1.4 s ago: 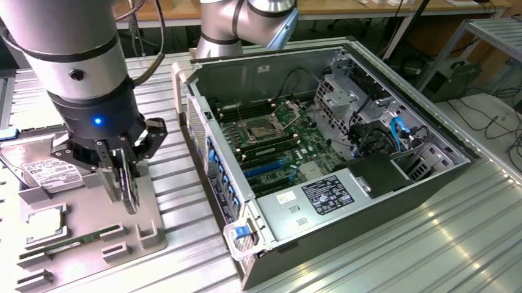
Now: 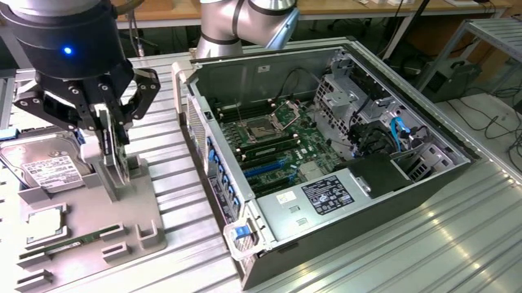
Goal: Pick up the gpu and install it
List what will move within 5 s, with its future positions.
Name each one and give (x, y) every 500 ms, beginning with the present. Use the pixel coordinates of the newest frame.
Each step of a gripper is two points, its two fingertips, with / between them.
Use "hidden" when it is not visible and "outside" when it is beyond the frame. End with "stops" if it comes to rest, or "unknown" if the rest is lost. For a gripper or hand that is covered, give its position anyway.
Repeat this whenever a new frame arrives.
green graphics card with black fan: (113, 145) (111, 139) (108, 134) (106, 129) (104, 121) (100, 111) (96, 100) (92, 89) (84, 70) (75, 51) (69, 35)
gripper: (124, 141)/(109, 144) (122, 136)/(107, 139) (121, 132)/(105, 135) (118, 125)/(102, 128) (117, 120)/(100, 123) (114, 111)/(96, 114) (110, 102)/(92, 104) (105, 87)/(86, 90) (100, 72)/(80, 74) (93, 53)/(71, 55) (86, 32)/(62, 34)

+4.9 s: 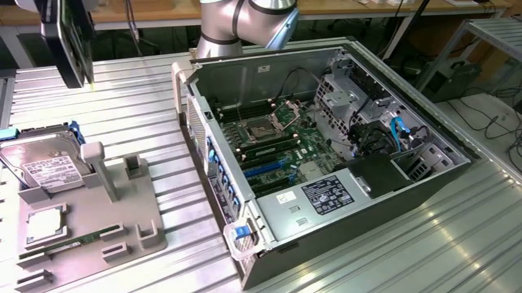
green graphics card with black fan: (68, 35) (75, 37) (82, 39) (89, 41) (105, 41) (122, 42) (138, 43) (155, 43) (181, 43) (205, 43) (219, 43)
gripper: (87, 36)/(64, 38) (84, 26)/(60, 28) (87, 34)/(63, 36) (98, 42)/(75, 43) (122, 41)/(100, 43) (127, 42)/(107, 44) (145, 45)/(126, 47) (169, 48)/(151, 50) (194, 48)/(178, 50) (213, 48)/(198, 50) (225, 48)/(210, 50)

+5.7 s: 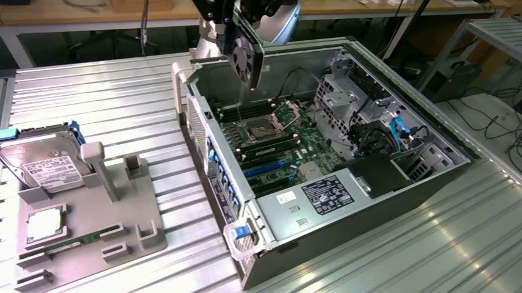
green graphics card with black fan: (238, 42) (251, 42) (265, 42) (276, 42) (287, 42) (296, 42) (305, 42) (313, 42) (320, 42) (326, 42) (329, 42)
gripper: (241, 48)/(227, 50) (250, 48)/(237, 50) (264, 48)/(251, 50) (278, 48)/(265, 50) (286, 49)/(274, 50) (296, 49)/(284, 51) (306, 49)/(295, 51) (314, 50)/(303, 51) (320, 50)/(309, 51) (325, 50)/(315, 51) (330, 49)/(320, 51)

